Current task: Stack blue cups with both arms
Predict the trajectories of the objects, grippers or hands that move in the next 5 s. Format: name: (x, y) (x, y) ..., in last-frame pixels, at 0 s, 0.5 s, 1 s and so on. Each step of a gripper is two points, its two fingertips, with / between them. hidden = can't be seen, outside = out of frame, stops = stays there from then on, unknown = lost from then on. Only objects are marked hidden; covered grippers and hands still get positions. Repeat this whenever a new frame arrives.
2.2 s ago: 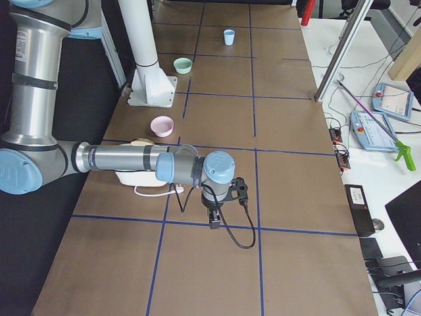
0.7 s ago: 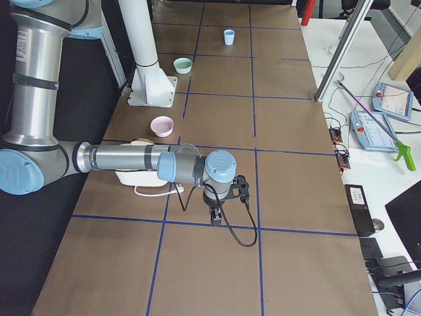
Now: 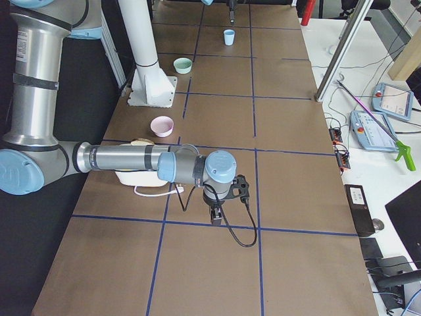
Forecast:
light blue cup: (229, 38) (229, 38) (230, 40) (232, 47) (235, 54) (236, 63) (232, 74) (228, 85) stops
robot's left gripper: (233, 20)/(233, 26) (230, 27)/(229, 33) (229, 31)/(229, 35) (228, 36)/(228, 36) (238, 40)/(238, 40) (235, 64)/(235, 64) (230, 81)/(230, 82) (227, 83)/(227, 85) (230, 60)/(231, 67) (237, 28)/(234, 35) outside/(233, 3)
robot's right gripper: (210, 197)/(214, 220) (210, 197)/(213, 220) (209, 198)/(213, 221) (209, 197)/(213, 220) (210, 197)/(214, 220) (210, 196)/(214, 219) (210, 196)/(213, 219) (210, 196)/(213, 219) (214, 194)/(219, 216) (218, 187)/(223, 209) (226, 168)/(230, 188)

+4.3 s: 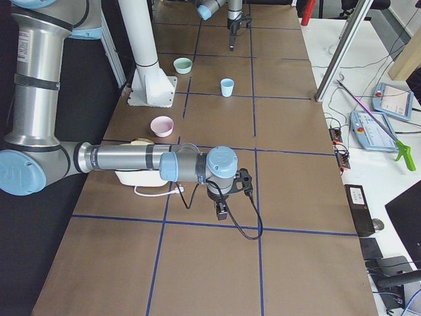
light blue cup: hidden hidden hidden (218, 178) (218, 178) (218, 178) (222, 171) (228, 162) (231, 126) (233, 85) (231, 81)
robot's left gripper: (234, 42)/(232, 48) (239, 10)/(235, 15) outside outside stops
robot's right gripper: (215, 192)/(220, 214) (224, 177)/(229, 199) (225, 160)/(228, 180) (221, 161)/(223, 179) (221, 174)/(222, 192) (219, 179)/(220, 197) (220, 183)/(221, 191) (228, 169)/(228, 170) (236, 131)/(236, 131) (232, 89)/(232, 90) (229, 77)/(229, 77)

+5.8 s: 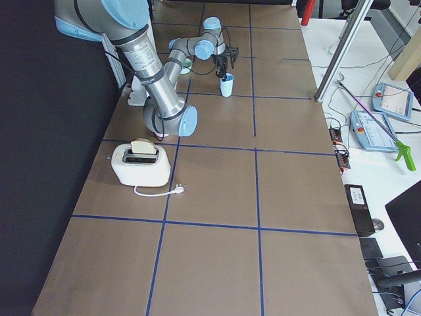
robot's right gripper: (225, 79)/(224, 81) (229, 78)/(227, 88) (241, 107)/(243, 120) (234, 157)/(241, 176) (212, 194)/(216, 217) (209, 196)/(213, 219) (209, 195)/(213, 219) (209, 195)/(213, 218) (209, 195)/(213, 218) stops

